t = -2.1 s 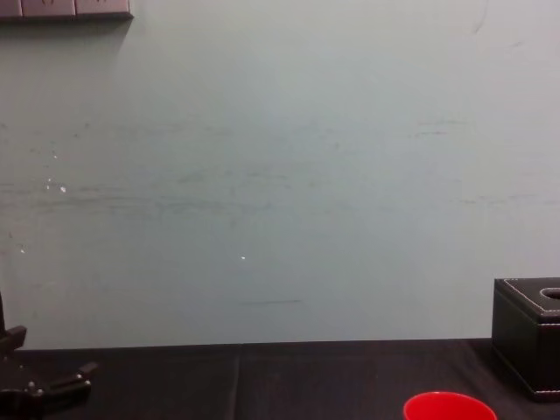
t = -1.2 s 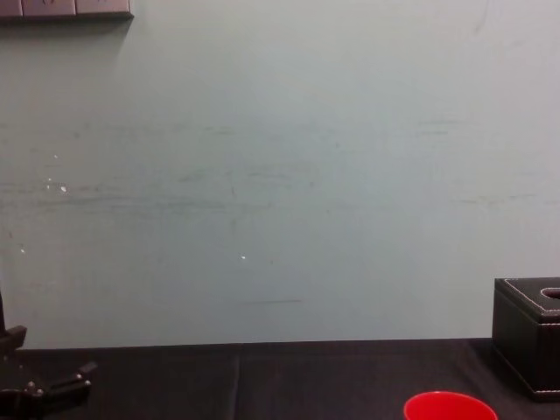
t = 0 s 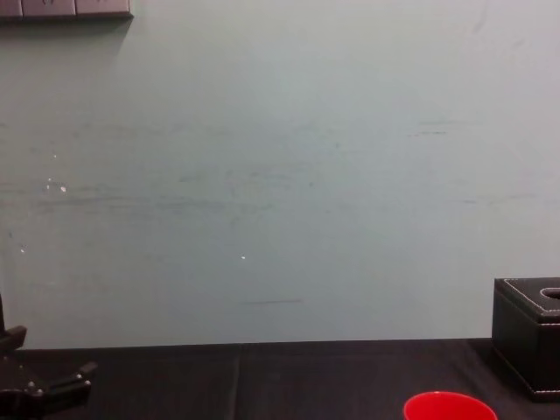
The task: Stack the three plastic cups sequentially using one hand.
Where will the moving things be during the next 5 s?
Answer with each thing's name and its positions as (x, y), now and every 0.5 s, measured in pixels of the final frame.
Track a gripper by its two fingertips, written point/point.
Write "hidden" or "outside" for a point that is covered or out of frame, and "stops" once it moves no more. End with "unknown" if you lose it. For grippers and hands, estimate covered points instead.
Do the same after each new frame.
purple plastic cup: hidden hidden hidden hidden hidden hidden (475, 354) (458, 341) (453, 346) (449, 359) (450, 376)
right gripper: outside outside outside outside outside outside (444, 362)/(477, 335) (427, 339)/(462, 315) (422, 343)/(459, 319) (419, 357)/(455, 332) (418, 362)/(453, 329)

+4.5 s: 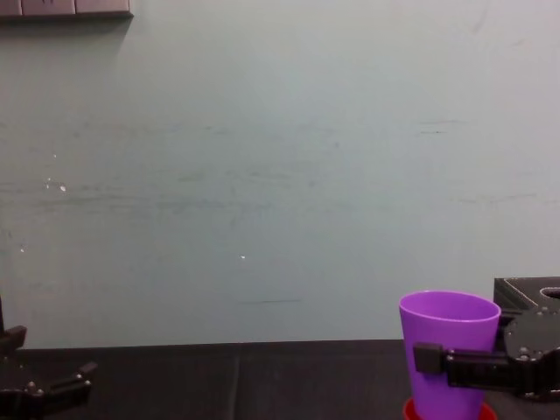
purple plastic cup: (449, 359) (450, 376) (451, 393) (452, 406) stops
right gripper: (419, 357)/(455, 332) (418, 362)/(453, 329) (417, 366)/(452, 327) (416, 367)/(450, 320) (430, 397)/(458, 330) outside outside outside outside outside outside

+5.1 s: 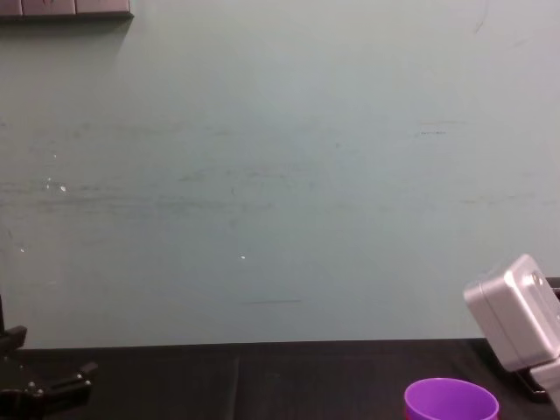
blue plastic cup: hidden hidden (354, 337) (413, 308) (455, 313) (458, 341) (454, 355) (452, 382) (452, 398) stops
right gripper: outside outside (311, 334)/(360, 310) (372, 297)/(416, 277) (416, 303)/(458, 283) (420, 334)/(461, 311) (416, 350)/(457, 326) (413, 356)/(459, 323) (436, 356)/(482, 318) (476, 353)/(518, 317) (515, 351)/(553, 316)

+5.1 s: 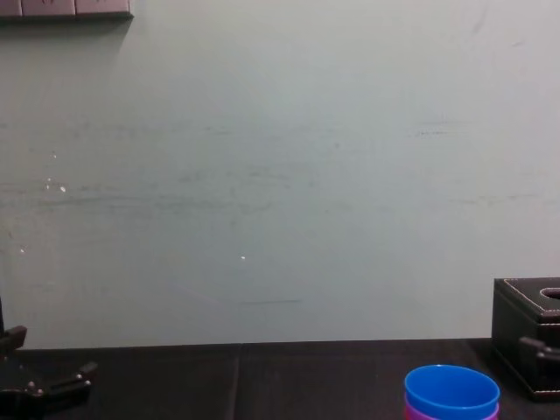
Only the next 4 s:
right gripper: (523, 351)/(558, 316) (526, 366)/(558, 330) (527, 378)/(558, 341) stops

